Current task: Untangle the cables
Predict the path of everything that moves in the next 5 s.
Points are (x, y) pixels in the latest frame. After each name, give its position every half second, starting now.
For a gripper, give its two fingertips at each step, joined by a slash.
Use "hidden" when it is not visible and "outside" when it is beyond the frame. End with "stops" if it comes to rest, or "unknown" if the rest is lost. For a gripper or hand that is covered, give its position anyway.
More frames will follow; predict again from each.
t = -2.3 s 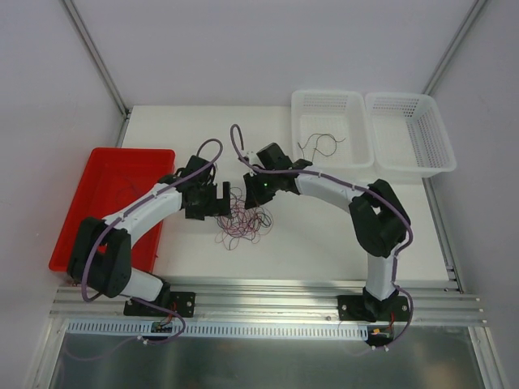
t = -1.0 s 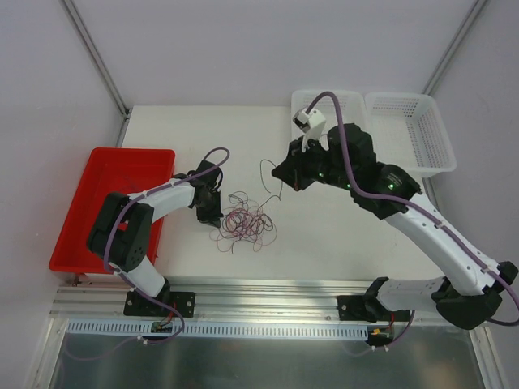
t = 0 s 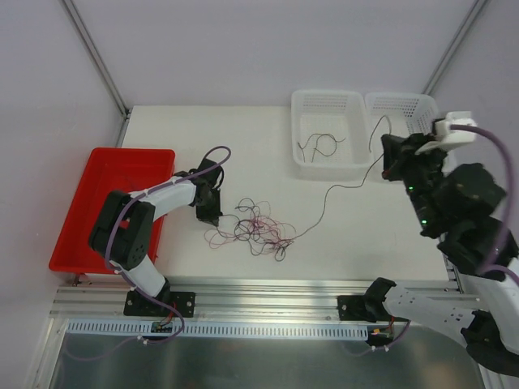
dark brown cable: (315, 209) (298, 223) (284, 233) (285, 229) (287, 230) (289, 224) (322, 198) (342, 197) (349, 214) stops
dark brown cable: (257, 232) (257, 232) (257, 232) (257, 232) (257, 232) (258, 238) (257, 243) stops
robot's left gripper: (217, 223)/(218, 223) (218, 218)/(218, 218) (218, 218)/(219, 218) (218, 218)/(219, 218) (218, 218)/(219, 218) (215, 220)/(215, 220) (212, 222)/(213, 222) (212, 221)/(213, 221) (210, 206)/(214, 206) (204, 202)/(214, 202) (204, 202)/(214, 202)
robot's right gripper: (386, 134)/(386, 134) (332, 207)/(353, 207) (284, 247)/(296, 239) (277, 257)/(286, 250) (280, 255)/(283, 253) (288, 230)/(288, 230) (338, 179)/(338, 179) (341, 185)/(341, 185) (340, 230)/(354, 231) (343, 224)/(370, 231) (346, 220)/(366, 229)

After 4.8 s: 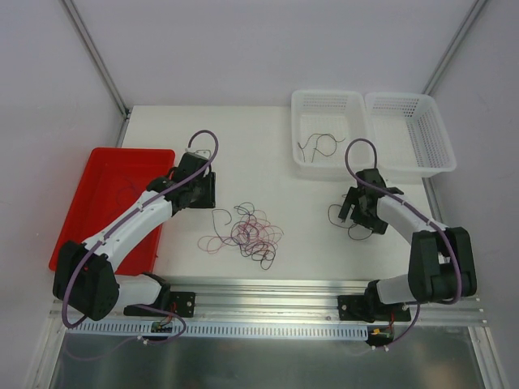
dark brown cable: (352, 217) (345, 216) (352, 200) (348, 147) (337, 116) (333, 142) stops
dark brown cable: (256, 245) (256, 245) (256, 245) (256, 245) (256, 245) (256, 245) (256, 245) (256, 245) (258, 243) (263, 238) (272, 235)
robot's left gripper: (204, 202)/(214, 202) (204, 202)/(214, 202) (199, 201)/(220, 202) (194, 200)/(223, 200) (193, 199)/(221, 200) (193, 200)/(222, 201) (201, 203)/(228, 205) stops
robot's right gripper: (346, 220)/(372, 230) (358, 224)/(358, 224) (362, 196)/(362, 196) (375, 112)/(375, 112) (359, 68)/(362, 69) (333, 128)/(356, 134) (292, 209)/(310, 209) (262, 252)/(273, 248) (259, 256)/(266, 254) (278, 220)/(279, 220) (293, 215)/(307, 214)

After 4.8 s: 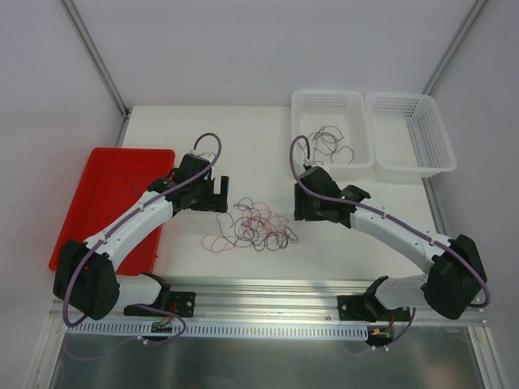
dark brown cable: (272, 235) (272, 235) (271, 235) (270, 234) (281, 226) (312, 202) (384, 173) (371, 158) (343, 148) (326, 152) (326, 152)
thin red cable: (238, 237) (238, 237) (238, 237) (238, 237) (244, 239) (261, 241) (282, 241) (279, 242) stops
dark purple cable: (242, 223) (242, 223) (242, 223) (242, 223) (245, 225) (256, 227) (254, 226) (247, 226) stops
long red cable: (264, 223) (264, 223) (263, 223) (262, 222) (267, 223) (275, 220) (263, 217) (254, 217) stops
robot's left gripper: (199, 205)/(227, 207) (201, 205)/(228, 208) (201, 205)/(228, 208) (210, 209)/(237, 214) (244, 223)/(270, 230) (261, 228)/(262, 228) (246, 223)/(247, 223) (232, 221)/(239, 221) (214, 204)/(242, 203) (208, 216)/(236, 217) (210, 229)/(237, 227)
robot's right gripper: (296, 214)/(309, 214) (282, 232)/(294, 232) (276, 238)/(284, 239) (286, 233)/(286, 233) (291, 215)/(291, 215) (312, 204)/(312, 204) (398, 172)/(398, 172) (384, 163)/(384, 163) (356, 131)/(357, 131) (324, 133)/(347, 136) (288, 219)/(306, 214)

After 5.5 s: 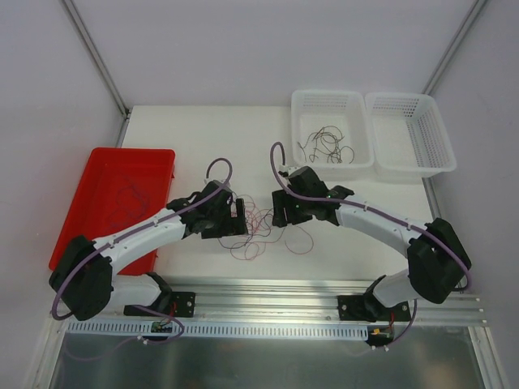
thin red cable: (276, 242) (275, 242) (273, 241) (272, 241) (272, 241) (276, 241) (301, 230) (345, 217) (336, 231) (338, 232) (342, 232)
dark purple cable: (244, 225) (244, 225) (242, 224) (242, 223) (242, 223) (242, 222) (237, 214) stops
long red cable: (251, 216) (251, 216) (249, 216) (249, 215) (249, 215) (248, 214) (242, 211) stops
robot's left gripper: (222, 234)/(247, 231) (231, 235)/(240, 233) (237, 233)/(238, 233) (238, 232)/(239, 232) (240, 232)/(240, 232) (240, 231)/(240, 231) (227, 224)/(228, 223) (223, 226)/(224, 226) (214, 224)/(236, 220) (203, 196)/(232, 198) (182, 198)/(212, 202)
robot's right gripper: (274, 223)/(289, 219) (261, 239)/(274, 237) (253, 249)/(266, 249) (246, 245)/(259, 245) (251, 244)/(260, 244) (256, 242)/(257, 242) (321, 205)/(321, 205) (357, 200)/(357, 200) (340, 230)/(352, 235) (333, 229)/(348, 234) (325, 218)/(344, 224)

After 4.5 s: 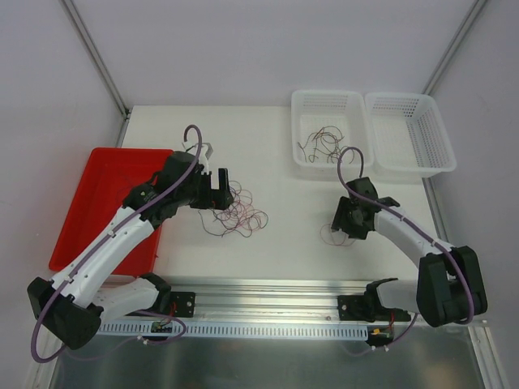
thin red cable: (338, 232) (341, 232) (343, 233) hidden hidden (405, 128) (392, 136) stops
dark purple cable: (234, 214) (234, 214) (234, 214) (234, 214) (234, 214) (234, 214) (234, 214) (234, 214) (234, 214) (237, 211) (251, 205)
long red cable: (238, 211) (238, 211) (238, 211) (238, 211) (238, 211) (238, 211) (238, 211) (238, 211) (238, 211) (241, 211) (257, 211)
robot's left gripper: (205, 197)/(233, 199) (183, 198)/(213, 201) (178, 196)/(209, 199) (177, 197)/(208, 200) (177, 197)/(208, 200) (179, 200)/(209, 203) (184, 202)/(213, 207) (192, 209)/(221, 214) stops
robot's right gripper: (334, 230)/(348, 235) (325, 218)/(344, 224) (328, 225)/(332, 227) (358, 176)/(358, 176) (428, 104)/(428, 104) (416, 104)/(424, 107) (374, 119)/(398, 127) (284, 194)/(300, 192) (260, 219)/(273, 215) (268, 216)/(268, 216) (303, 162)/(303, 162)

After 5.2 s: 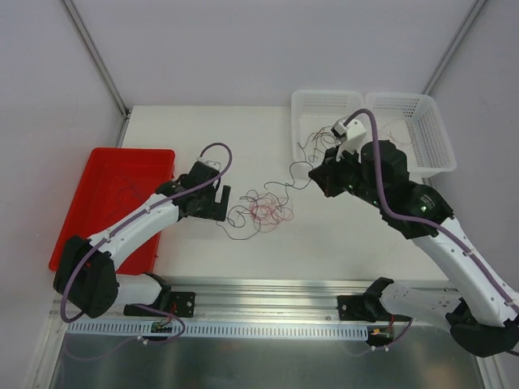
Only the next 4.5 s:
dark purple cable: (261, 203) (251, 214) (249, 216) (247, 219) (242, 215) (240, 213) (241, 212) (247, 212) stops
long red cable: (269, 211) (270, 214) (270, 214) (270, 214) (270, 214) (269, 214) (274, 214) (309, 212) (321, 214) (315, 217)
robot's left gripper: (193, 210)/(222, 215) (227, 194)/(251, 206) (264, 207)/(280, 223) (275, 221)/(276, 222) (259, 198)/(260, 198) (252, 195)/(252, 195) (247, 188)/(248, 189) (183, 130)/(184, 130) (106, 94)/(107, 94) (155, 144)/(156, 144)
robot's right gripper: (310, 173)/(310, 173) (289, 204)/(289, 204) (279, 211)/(279, 211) (280, 209)/(280, 208) (293, 201)/(312, 197) (276, 211)/(293, 205) (278, 207)/(279, 206) (330, 202)/(330, 202) (372, 208)/(372, 208) (357, 219)/(366, 223)

